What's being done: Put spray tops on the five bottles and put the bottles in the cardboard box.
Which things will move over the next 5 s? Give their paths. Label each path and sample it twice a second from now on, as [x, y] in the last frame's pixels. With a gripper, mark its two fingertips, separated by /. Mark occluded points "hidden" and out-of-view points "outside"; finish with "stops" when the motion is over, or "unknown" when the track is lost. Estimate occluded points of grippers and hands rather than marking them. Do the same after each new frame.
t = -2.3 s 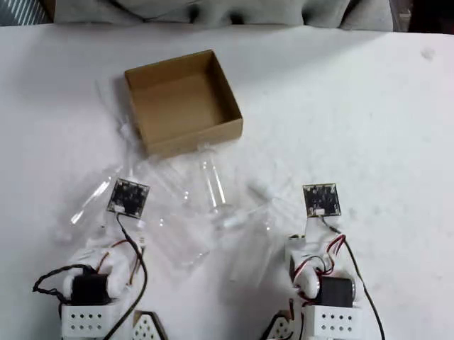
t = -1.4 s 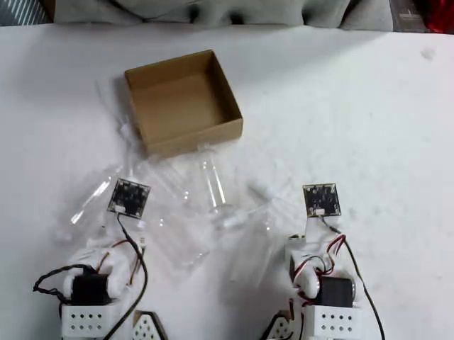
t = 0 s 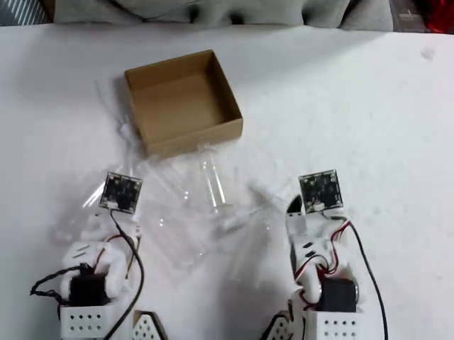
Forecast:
left gripper: [116, 197]/[128, 199] [116, 197]/[128, 199] [116, 195]/[127, 198] [116, 195]/[127, 198] [116, 195]/[127, 198] [116, 195]/[127, 198] [116, 195]/[127, 198] [103, 196]/[114, 198] [68, 198]/[79, 197] [32, 199]/[44, 195] outside
right gripper: [299, 195]/[309, 194] [261, 180]/[272, 176] [251, 174]/[262, 169] [252, 191]/[261, 185] [252, 196]/[261, 190] [262, 189]/[271, 184] [283, 167]/[294, 165] [268, 152]/[278, 151] [205, 135]/[216, 132] [150, 167]/[159, 163] [146, 187]/[155, 181]

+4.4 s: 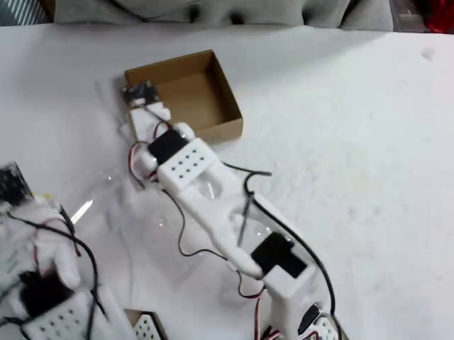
cardboard box: [184, 103] [184, 103] [184, 103] [184, 103] [184, 103] [184, 103] [184, 103] [192, 104] [221, 109] [236, 113] [240, 114]
clear plastic bottle: [214, 181] [214, 181] [214, 181] [214, 181] [214, 181] [214, 181] [215, 181] [216, 184] [224, 189] [224, 192] [223, 193]
left gripper: [32, 199]/[44, 195] outside outside outside [76, 174]/[88, 174] stops
right gripper: [152, 161]/[162, 157] [140, 191]/[150, 185] [166, 171]/[176, 166] [191, 152]/[201, 148] [212, 134]/[223, 132] [217, 127]/[228, 124] [222, 119]/[232, 116] [236, 118]/[245, 115] [269, 118]/[278, 115] [283, 128]/[292, 125] [288, 125]/[297, 123]

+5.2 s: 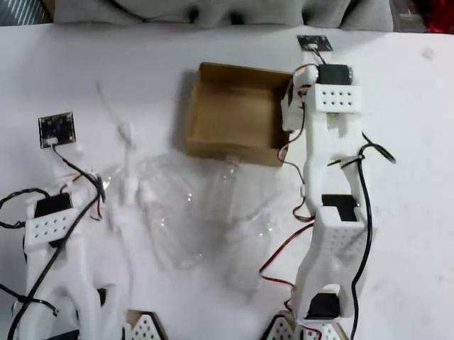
left gripper: [75, 178]/[87, 176] [75, 178]/[87, 176] [75, 178]/[87, 176] [75, 178]/[87, 176] [75, 178]/[87, 176] [75, 178]/[87, 176] [77, 178]/[89, 176] [78, 178]/[91, 177] [73, 180]/[86, 178] [79, 184]/[96, 181] [104, 190]/[127, 188]
right gripper: [289, 119]/[299, 118] [274, 129]/[284, 128] [273, 127]/[283, 125] [276, 123]/[286, 120] [278, 118]/[288, 115] [273, 135]/[284, 132] [268, 159]/[279, 157] [263, 189]/[276, 184] [240, 196]/[254, 187] [231, 198]/[247, 188] [244, 195]/[262, 186]

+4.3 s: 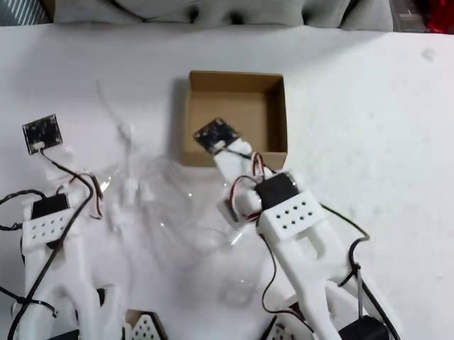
clear plastic bottle: [177, 238] [177, 238] [177, 238] [177, 239] [175, 245] [173, 250] [171, 252] [162, 241] [148, 228] [142, 228] [141, 229]
clear plastic bottle: [249, 255] [249, 255] [249, 255] [249, 255] [249, 255] [249, 255] [249, 255] [249, 255] [249, 255] [256, 262] [266, 266]
left gripper: [70, 182]/[84, 178] [94, 188]/[115, 185] [119, 193]/[146, 192] [139, 200]/[172, 200] [144, 211]/[178, 210] [149, 222]/[184, 221] [151, 223]/[185, 222] [140, 214]/[172, 210] [124, 205]/[154, 197] stops
right gripper: [226, 200]/[240, 188] [239, 196]/[256, 187] [252, 193]/[271, 185] [263, 191]/[283, 183] [263, 191]/[283, 183] [263, 191]/[282, 183] [262, 191]/[282, 183] [262, 192]/[281, 183] [247, 217]/[255, 197] [245, 232]/[242, 211] [242, 231]/[238, 218]

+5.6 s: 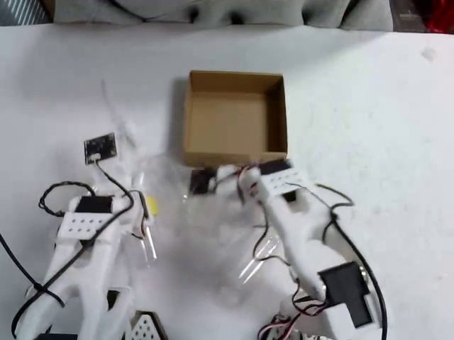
clear plastic bottle: [143, 229] [146, 195] [150, 161] [151, 159] [153, 157] [158, 163] stops
white spray top: [241, 217] [272, 171] [303, 124] [231, 86] [160, 48] [136, 52] [124, 63] [116, 69] [116, 69] [119, 69] [127, 80]
left gripper: [122, 203]/[152, 198] [128, 174]/[164, 172] [135, 145]/[175, 147] [137, 141]/[175, 147] [140, 137]/[175, 147] [152, 142]/[192, 164] [152, 142]/[191, 160] [152, 143]/[191, 156] [151, 142]/[191, 153] stops
right gripper: [241, 220]/[243, 211] [268, 173]/[278, 167] [294, 126]/[314, 123] [216, 84]/[240, 74] [138, 42]/[166, 25] [111, 48]/[138, 29] [99, 59]/[125, 42] [91, 66]/[117, 49] [91, 66]/[116, 50] [96, 68]/[121, 52] [109, 81]/[135, 66]

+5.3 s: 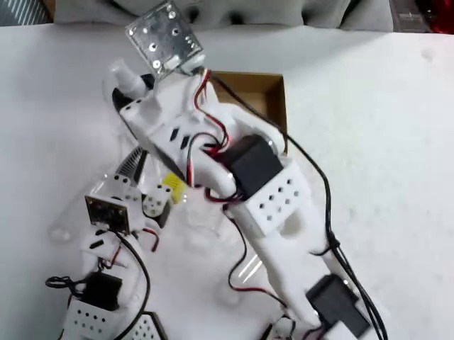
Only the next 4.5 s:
clear plastic bottle: [157, 163] [157, 163] [157, 163] [159, 162] [162, 161] [161, 161] [157, 163] [152, 164] [164, 120] [175, 100]
white spray top: [132, 86] [143, 101] [148, 122] [153, 121] [158, 121] [155, 119] [148, 118] [141, 116] [145, 66] [155, 43]
left gripper: [149, 139]/[187, 150] [149, 139]/[187, 150] [149, 139]/[187, 150] [150, 138]/[188, 150] [152, 137]/[190, 150] [147, 136]/[186, 147] [138, 135]/[179, 144] [129, 135]/[172, 140] [138, 92]/[179, 94] [149, 73]/[189, 72]
right gripper: [116, 89]/[143, 75] [129, 105]/[152, 91] [136, 107]/[157, 95] [143, 98]/[163, 87] [150, 90]/[169, 80] [170, 108]/[187, 99] [198, 145]/[213, 136] [227, 181]/[240, 173] [217, 171]/[227, 168] [193, 177]/[201, 174]

